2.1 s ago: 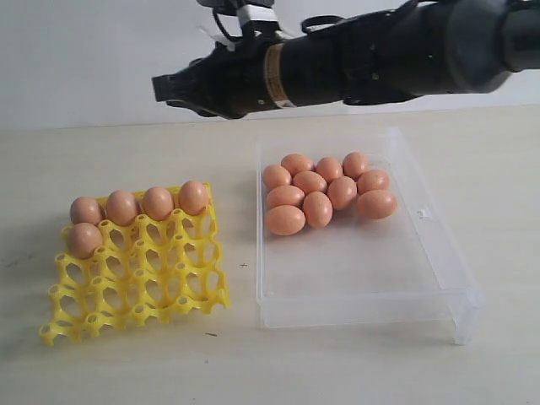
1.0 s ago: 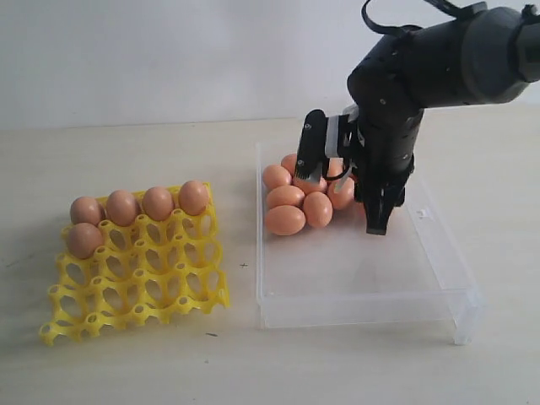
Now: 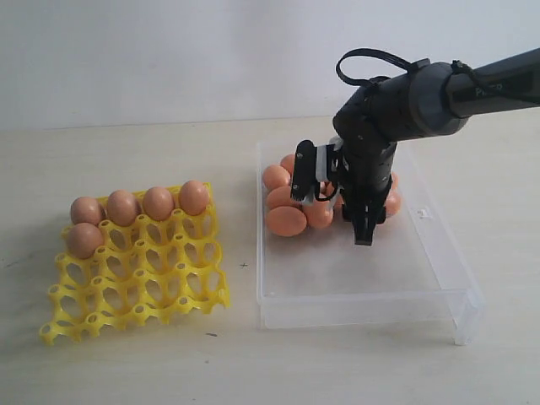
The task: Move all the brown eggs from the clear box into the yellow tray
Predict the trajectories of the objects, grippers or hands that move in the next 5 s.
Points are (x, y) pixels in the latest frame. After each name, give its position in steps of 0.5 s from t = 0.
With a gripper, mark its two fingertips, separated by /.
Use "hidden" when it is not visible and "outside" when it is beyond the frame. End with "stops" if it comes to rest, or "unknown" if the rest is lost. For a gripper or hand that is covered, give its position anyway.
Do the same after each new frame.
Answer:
brown egg: (382, 204) (387, 211) (370, 211) (364, 218) (355, 219) (346, 217) hidden hidden hidden hidden (119, 233)
robot's right gripper: (362, 224)/(363, 190) (361, 196)/(361, 192) (357, 209)/(384, 181) (355, 221)/(373, 183) (347, 239)/(360, 212) (241, 177)/(261, 153) (98, 205)/(123, 170) (94, 212)/(129, 193) (95, 217)/(131, 200) (93, 226)/(139, 204) (194, 189)/(227, 168)

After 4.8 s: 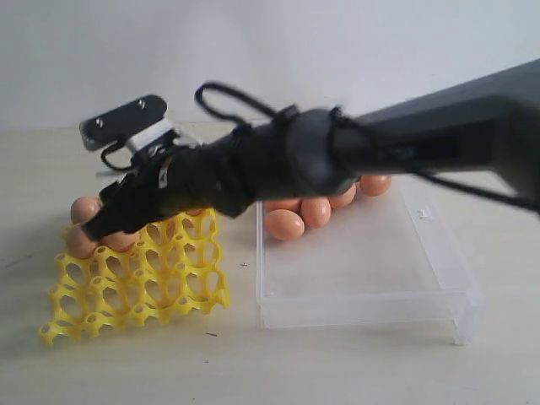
brown egg: (284, 224) (284, 224) (284, 224) hidden hidden (145, 150) hidden hidden (158, 227) stops
robot's right gripper: (113, 209)/(152, 186) (281, 217)/(306, 191) (280, 241)/(291, 204) (273, 243)/(285, 207) (267, 226)/(283, 193) (121, 125)/(164, 112) (117, 199)/(155, 188) (132, 211)/(170, 202) (202, 162)/(225, 154) (304, 202)/(350, 194) (285, 209)/(328, 212)

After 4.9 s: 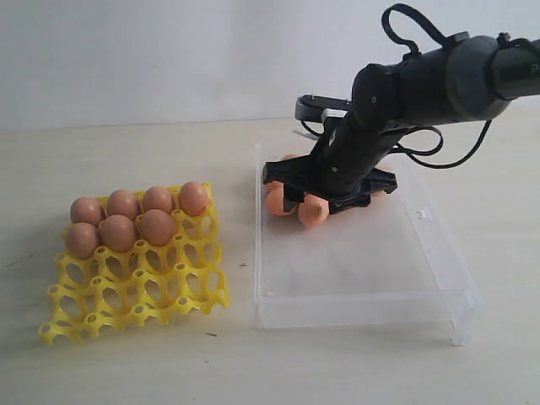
brown egg: (314, 209) (309, 208) (309, 209) (310, 210) hidden (191, 181) hidden (195, 220) stops
robot's right gripper: (286, 205)/(330, 209) (283, 205)/(324, 207) (288, 207)/(319, 203) (293, 217)/(323, 207) (182, 166)/(215, 146) (174, 221)/(206, 203) (169, 221)/(205, 201) (286, 178)/(326, 157) (329, 177)/(371, 173) (321, 187)/(361, 187) (319, 181)/(358, 183)

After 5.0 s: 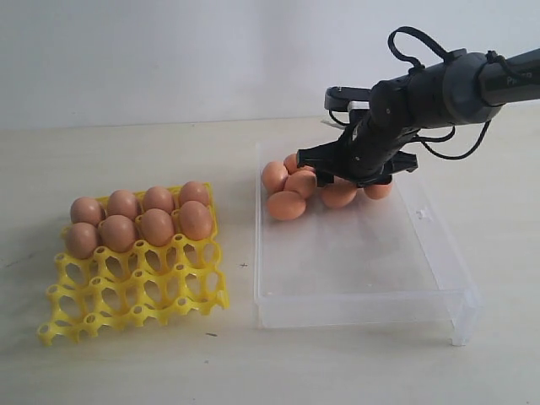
brown egg: (339, 193) (344, 193) (343, 194) (342, 194) hidden (142, 167) (107, 193) (86, 216) (73, 235) (68, 244) (76, 262)
brown egg: (286, 205) (281, 217) (279, 218) (277, 218) (277, 219) (277, 219) hidden hidden hidden hidden (277, 219)
robot's right gripper: (319, 181)/(358, 183) (329, 203)/(367, 197) (325, 192)/(362, 184) (325, 199)/(362, 192) (327, 211)/(363, 202) (188, 187)/(224, 164) (89, 219)/(127, 189) (65, 243)/(101, 210) (53, 258)/(91, 226) (41, 266)/(79, 235) (66, 241)/(111, 211)

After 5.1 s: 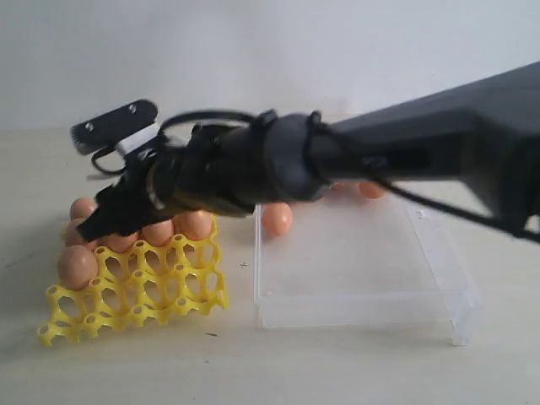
brown egg: (277, 219) (277, 219) (277, 217) (275, 215) hidden hidden hidden (121, 260) stops
brown egg: (375, 183) (375, 183) (373, 184) (369, 185) hidden hidden hidden (361, 185) stops
brown egg: hidden (274, 175) (273, 175) (268, 175) (266, 175) (265, 174) (264, 173) hidden (263, 173) stops
clear plastic box: (357, 234) (357, 234) (352, 234) (344, 234) (339, 234) (335, 234) (332, 234) stops
robot's right gripper: (109, 213)/(149, 190) (294, 211)/(334, 196) (264, 219)/(304, 214) (257, 221)/(288, 217) (197, 176)/(231, 166) (105, 226)/(139, 203) (95, 252)/(128, 227) (165, 218)/(203, 190) (295, 166)/(335, 158) (304, 184)/(314, 148) (295, 188)/(297, 151)

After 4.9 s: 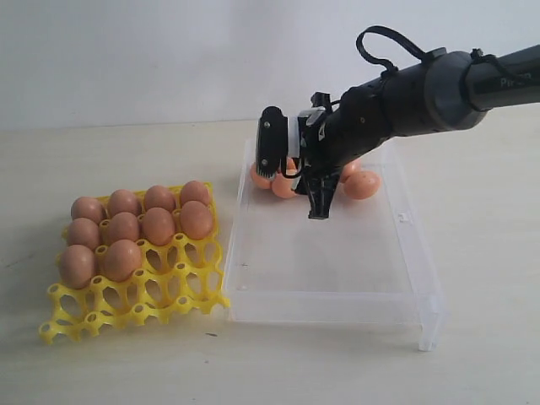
brown egg: (289, 184) (287, 184) hidden hidden hidden hidden hidden (162, 255) stops
robot's right gripper: (297, 189)/(298, 152) (288, 195)/(290, 159) (281, 202)/(283, 173) (269, 178)/(287, 154) (113, 197)/(151, 179) (118, 241)/(153, 225) (128, 230)/(169, 216) (203, 178)/(244, 163) (364, 161)/(401, 139) (350, 197)/(362, 163) (353, 197)/(365, 166)

